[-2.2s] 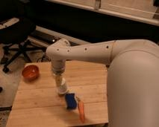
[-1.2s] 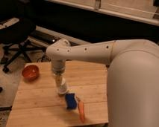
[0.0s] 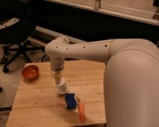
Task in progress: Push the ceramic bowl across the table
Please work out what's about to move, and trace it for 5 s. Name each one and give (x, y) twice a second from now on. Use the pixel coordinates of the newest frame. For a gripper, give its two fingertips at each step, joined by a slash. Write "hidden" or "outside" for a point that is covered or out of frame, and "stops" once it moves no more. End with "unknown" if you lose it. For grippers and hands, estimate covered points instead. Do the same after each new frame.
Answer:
robot's right gripper: (57, 84)/(53, 69) (49, 73)/(45, 58) (45, 64)/(40, 51) (41, 60)/(36, 47) (39, 61)/(34, 49) (34, 58)/(32, 54) (30, 57)/(30, 57) (28, 59)/(28, 58) (29, 60)/(28, 59) (29, 62)/(29, 61) (29, 63)/(29, 62)

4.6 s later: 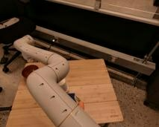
red ceramic bowl: (31, 73) (31, 73) (30, 74) (30, 74) (30, 74) (30, 74) (30, 75) (30, 78) (29, 82) (29, 85) (28, 88)
robot's right gripper: (29, 62)/(29, 61) (30, 63)/(29, 63) (30, 65)/(30, 64) (29, 64)/(29, 63) (30, 64)/(30, 64) (30, 66)/(30, 65) (31, 67)/(30, 66) (30, 69)/(29, 68) (30, 73)/(30, 72) (32, 77)/(32, 76) (31, 78)/(30, 77)

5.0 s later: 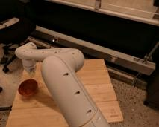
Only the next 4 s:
red ceramic bowl: (28, 88) (28, 88) (28, 88) (28, 88) (28, 91) (28, 95) (27, 98) (24, 101) (23, 103)
robot's right gripper: (31, 78)/(30, 77) (30, 72)/(29, 71) (28, 72)/(28, 71) (28, 76)/(27, 75) (29, 82)/(28, 81) (31, 84)/(30, 84) (33, 87)/(32, 86) (29, 90)/(28, 89) (27, 91)/(26, 91)

